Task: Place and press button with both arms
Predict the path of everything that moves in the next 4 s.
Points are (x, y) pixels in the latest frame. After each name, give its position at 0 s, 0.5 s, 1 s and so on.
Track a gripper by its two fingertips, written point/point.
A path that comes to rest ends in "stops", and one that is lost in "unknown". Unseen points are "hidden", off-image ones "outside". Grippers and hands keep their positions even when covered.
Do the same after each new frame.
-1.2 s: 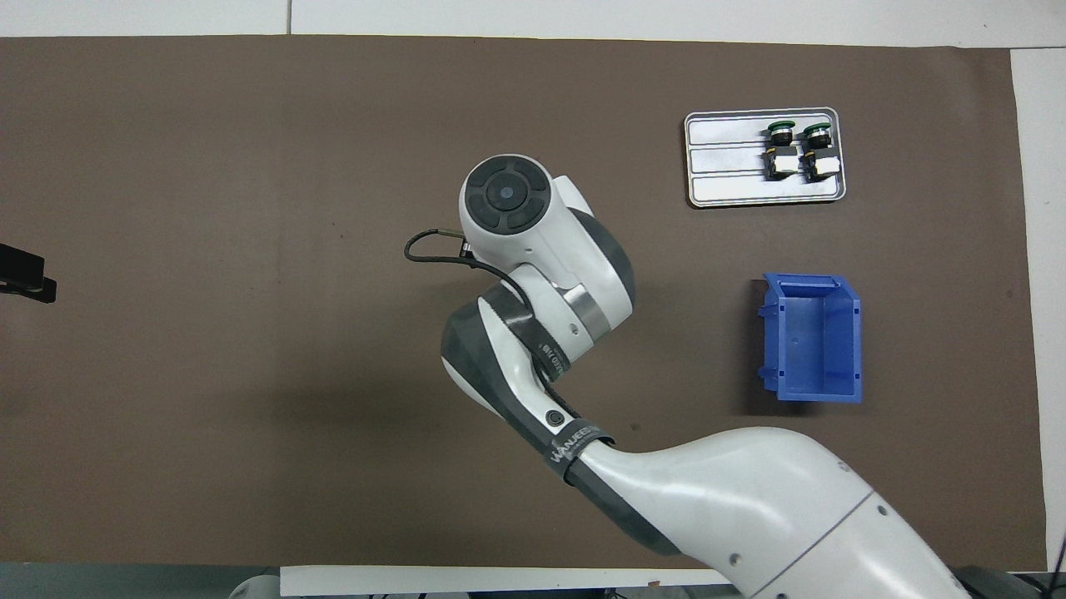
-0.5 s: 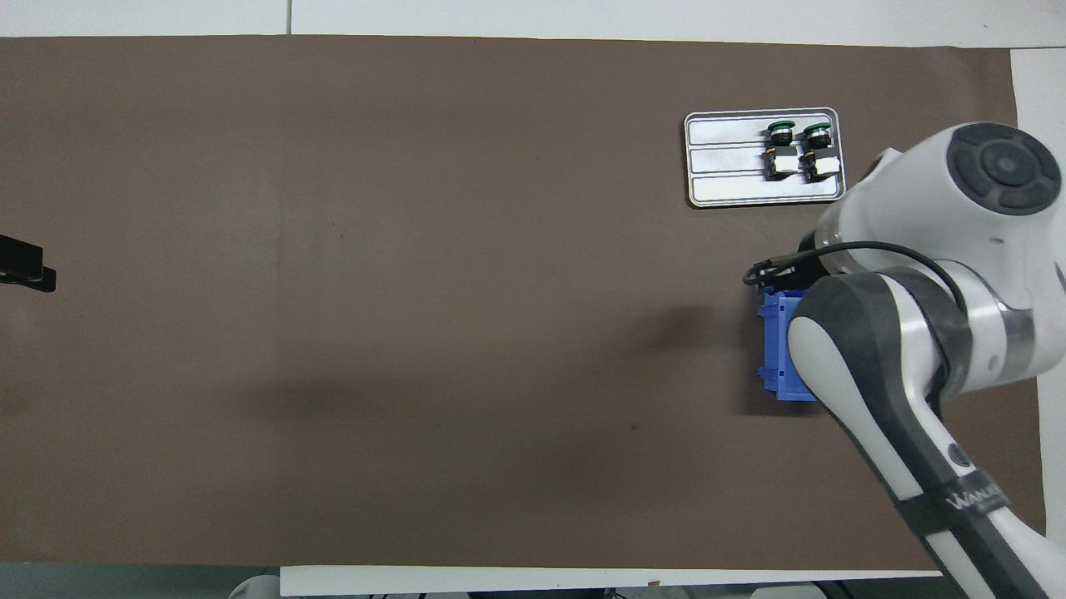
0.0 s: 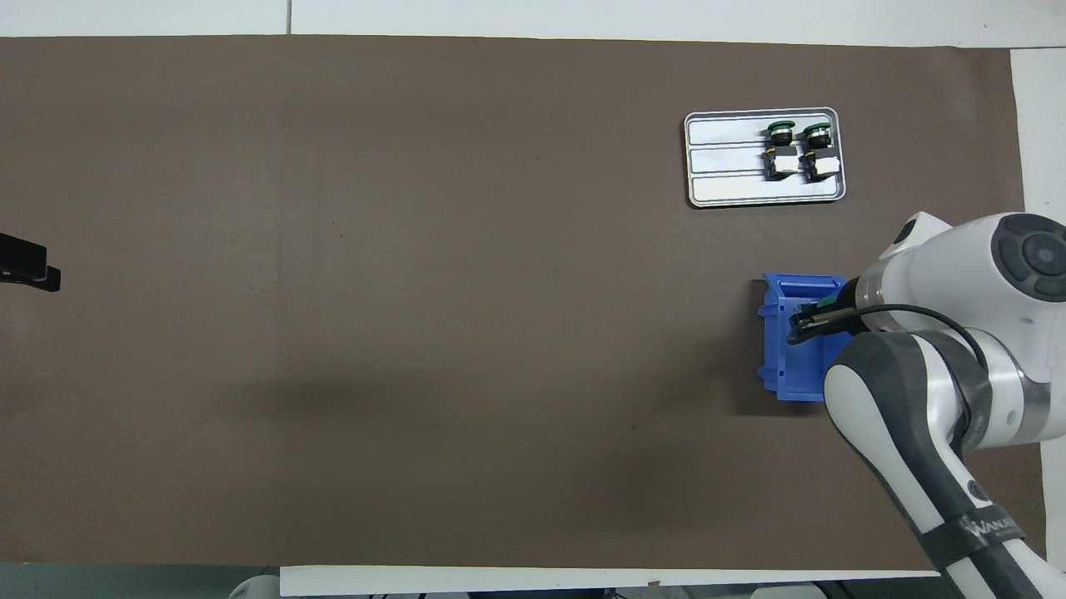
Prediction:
robot's right gripper: (829, 323)/(804, 328) (828, 331)/(804, 335) (820, 336)/(797, 340) (815, 337)/(792, 341) (820, 335)/(787, 342) (827, 329)/(792, 335) (846, 324)/(809, 331) (972, 273)/(891, 283) (1048, 235)/(956, 241)

